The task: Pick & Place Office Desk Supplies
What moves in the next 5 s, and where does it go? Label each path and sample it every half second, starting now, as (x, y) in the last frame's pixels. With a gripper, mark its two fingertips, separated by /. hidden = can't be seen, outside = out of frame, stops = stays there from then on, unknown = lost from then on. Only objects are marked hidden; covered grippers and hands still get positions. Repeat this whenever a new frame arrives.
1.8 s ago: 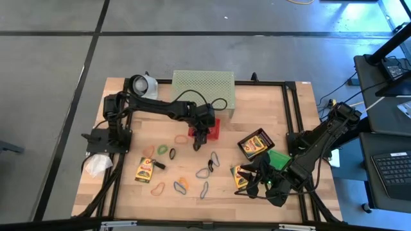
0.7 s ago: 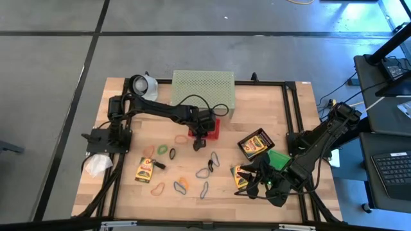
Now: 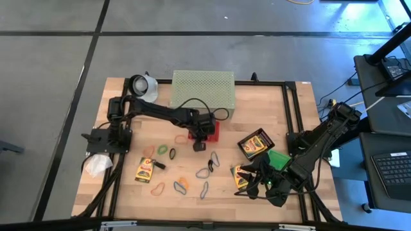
small black clip: (159, 164) (159, 164) (159, 164) (159, 164) (159, 164) hidden hidden hidden hidden hidden (205, 164)
robot's left gripper: (207, 138)/(207, 140) (207, 136)/(207, 141) (206, 136)/(206, 140) (196, 135)/(195, 140) (166, 157)/(165, 162) (163, 164)/(161, 170) (162, 163)/(158, 172) (160, 162)/(157, 169) (163, 165)/(163, 165) (195, 160)/(195, 161) (206, 164)/(206, 164)
robot's right gripper: (238, 173)/(240, 168) (238, 173)/(240, 168) (238, 173)/(240, 168) (238, 175)/(240, 170) (237, 173)/(240, 169) (237, 173)/(239, 168) (236, 173)/(238, 168) (235, 173)/(237, 168) (235, 171)/(237, 166) (228, 170)/(230, 164) (215, 169)/(217, 163)

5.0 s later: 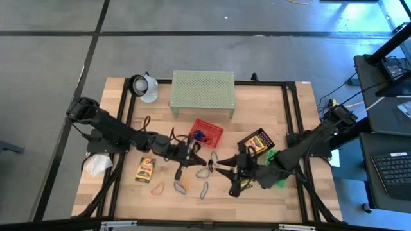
robot's left gripper: (206, 164)/(206, 164) (207, 160)/(207, 160) (207, 162)/(207, 162) (207, 163)/(207, 163) (207, 161)/(206, 164) (201, 163)/(199, 167) (196, 161)/(194, 166) (195, 160)/(193, 164) (194, 160)/(193, 165) (193, 161)/(192, 166) (192, 163)/(190, 168)
robot's right gripper: (215, 169)/(217, 163) (207, 166)/(209, 160) (202, 163)/(203, 157) (201, 159)/(201, 158) (202, 159)/(202, 159) (210, 155)/(210, 155) (238, 160)/(238, 160) (269, 171)/(269, 171) (272, 173)/(272, 173) (270, 173)/(273, 171) (268, 173)/(275, 169)

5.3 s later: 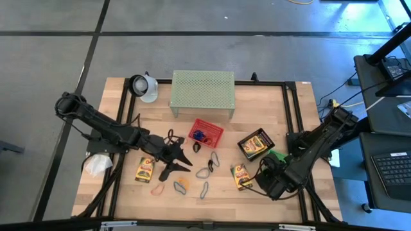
robot's left gripper: (192, 166)/(190, 171) (197, 171)/(195, 176) (200, 172)/(199, 176) (199, 176)/(197, 181) (200, 173)/(198, 179) (196, 178)/(196, 178) (197, 179)/(197, 179) (202, 175)/(202, 175) (204, 174)/(204, 174) stops
robot's right gripper: (267, 171)/(272, 168) (255, 172)/(260, 169) (246, 176)/(250, 172) (243, 177)/(247, 173) (239, 181)/(243, 176) (235, 183)/(238, 178) (234, 183)/(236, 177) (224, 183)/(225, 176) (214, 175)/(215, 167) (210, 173)/(212, 166) (208, 173)/(209, 166)

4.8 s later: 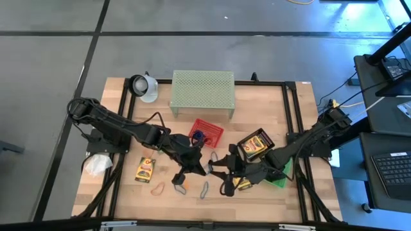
blue-grey hair tie: (206, 170) (206, 171) (206, 172) (207, 176) (207, 175) (205, 174) (206, 176) (206, 184) (204, 180) (205, 179) (209, 176)
robot's left gripper: (205, 175)/(205, 175) (205, 177)/(205, 177) (205, 178)/(205, 178) (204, 179)/(204, 179) (203, 180)/(203, 180) (204, 181)/(204, 181) (203, 181)/(203, 181) (201, 185)/(201, 185) (201, 185)/(201, 185) (201, 180)/(201, 181) (204, 169)/(201, 175)
robot's right gripper: (209, 172)/(210, 164) (207, 172)/(208, 165) (207, 168)/(208, 167) (208, 175)/(208, 174) (207, 178)/(208, 167) (205, 173)/(206, 163) (205, 180)/(205, 172) (201, 184)/(201, 175) (201, 181)/(200, 176) (202, 179)/(202, 179) (206, 172)/(206, 172)

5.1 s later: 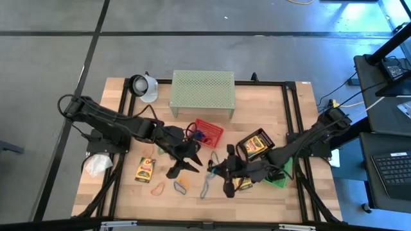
robot's left gripper: (202, 166)/(199, 171) (188, 161)/(186, 166) (184, 167)/(183, 171) (179, 177)/(177, 181) (177, 179)/(175, 182) (177, 179)/(175, 183) (176, 181)/(174, 185) (177, 188)/(174, 193) (181, 184)/(176, 190) (180, 186)/(177, 189) (178, 186)/(178, 187)
robot's right gripper: (208, 170)/(208, 170) (245, 172)/(245, 172) (270, 172)/(270, 172) (275, 170)/(275, 170) (273, 171)/(273, 170) (270, 177)/(274, 174) (271, 176)/(277, 172) (264, 174)/(269, 169) (260, 172)/(265, 167) (258, 172)/(264, 167) (257, 173)/(262, 168)

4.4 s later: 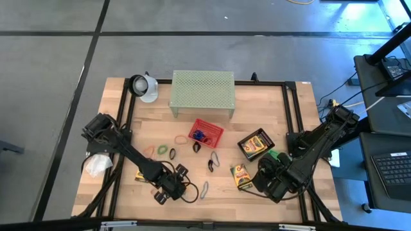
robot's left gripper: (181, 185)/(177, 190) (178, 187)/(178, 188) (176, 189)/(176, 190) (176, 190)/(175, 191) (175, 191)/(174, 193) (177, 195)/(177, 195) (180, 189)/(180, 190) (181, 183)/(178, 188) (179, 181)/(177, 186) (179, 184)/(178, 186) (179, 187)/(179, 187)
robot's right gripper: (258, 172)/(264, 167) (257, 173)/(262, 168) (256, 173)/(261, 168) (255, 173)/(260, 168) (253, 174)/(258, 169) (253, 175)/(258, 170) (249, 177)/(254, 172) (248, 178)/(252, 173) stops

